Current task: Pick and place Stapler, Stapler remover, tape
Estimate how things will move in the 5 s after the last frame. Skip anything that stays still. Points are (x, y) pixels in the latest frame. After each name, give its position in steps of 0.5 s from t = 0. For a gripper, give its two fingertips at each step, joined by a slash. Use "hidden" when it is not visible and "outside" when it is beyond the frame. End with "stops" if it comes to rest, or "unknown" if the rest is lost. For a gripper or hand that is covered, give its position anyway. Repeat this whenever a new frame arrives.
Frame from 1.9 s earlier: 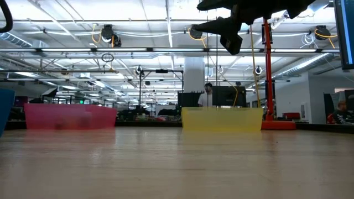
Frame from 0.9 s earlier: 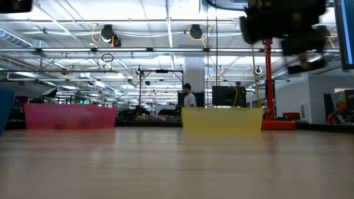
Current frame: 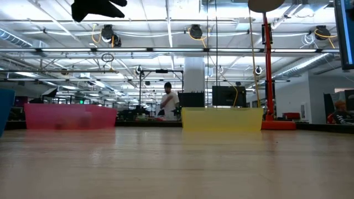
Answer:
yellow tape roll: hidden hidden hidden hidden hidden hidden hidden hidden (298, 12) (250, 3) (220, 1)
robot's left gripper: (124, 16)/(127, 5) (129, 23)/(133, 15) (129, 24)/(133, 16) (129, 24)/(133, 16) (129, 24)/(133, 16) (129, 24)/(133, 16) (129, 24)/(133, 16) (129, 24)/(134, 16) (149, 2)/outside outside outside
robot's right gripper: outside outside outside outside outside outside outside outside (328, 45)/(331, 49) (234, 4)/(234, 8) (213, 7)/(214, 11)

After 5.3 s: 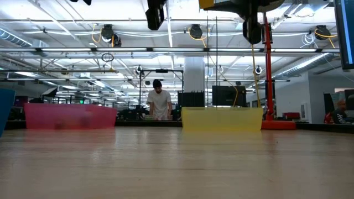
yellow tape roll: (207, 2) (199, 13) (191, 24) (183, 35) (189, 61) (195, 87) (199, 105) (204, 117) (207, 121) (210, 125) (210, 125)
robot's left gripper: outside outside outside (187, 27)/(188, 25) (193, 47)/(194, 45) (206, 82)/(207, 82) (201, 106)/(202, 105) (200, 109)/(202, 108) (200, 109)/(203, 108) (201, 107)/(208, 104) (202, 65)/(208, 56)
robot's right gripper: (202, 6)/(202, 9) (193, 9)/(194, 13) (198, 13)/(199, 24) (208, 2)/(209, 16) outside/(209, 1) outside outside outside outside outside outside

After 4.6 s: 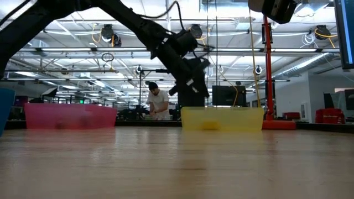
robot's left gripper: (202, 102)/(209, 97) (203, 55)/(209, 45) (215, 30)/(219, 15) (220, 21)/(224, 4) (220, 19)/(225, 1) (221, 18)/outside (221, 18)/(226, 1) (222, 17)/outside (223, 15)/outside (222, 16)/outside (225, 12)/outside

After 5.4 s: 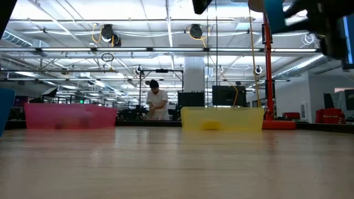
blue tape roll: (275, 13) (259, 5) (253, 1) (252, 1) (245, 2) (229, 9) (208, 37) (199, 74) (199, 98) (198, 107) (199, 110)
robot's left gripper: outside outside outside outside outside outside (208, 35)/(209, 32) (205, 60)/(207, 59) (205, 99)/(206, 98) (203, 100)/(205, 98) (199, 104)/(201, 102)
robot's right gripper: (270, 30)/(271, 34) (245, 4)/(245, 7) (244, 2)/(245, 6) (244, 2)/(245, 6) (233, 10)/(233, 14) (229, 9)/(230, 15) (230, 8)/(232, 21) (227, 13)/(230, 25) stops

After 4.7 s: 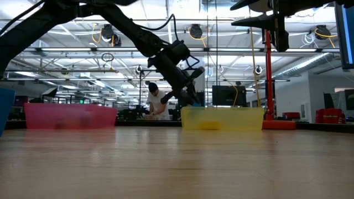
blue tape roll: (197, 109) (199, 110) (204, 117) stops
robot's left gripper: (198, 104)/(200, 103) (199, 104)/(202, 102) (200, 102)/(207, 95) (207, 56)/(211, 45) outside outside outside outside (226, 0)/outside (172, 18)/(171, 1) (145, 23)/(142, 7)
robot's right gripper: (228, 14)/(230, 26) (228, 14)/(230, 26) (230, 3)/(231, 16) outside outside outside outside outside outside outside outside

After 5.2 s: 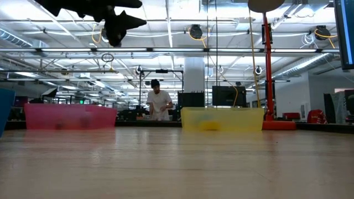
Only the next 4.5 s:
robot's left gripper: (145, 22)/(142, 6) (145, 22)/(142, 5) (145, 22)/(142, 5) (146, 25)/(144, 9) (146, 26)/(144, 10) (146, 27)/(144, 11) (146, 28)/(145, 12) stops

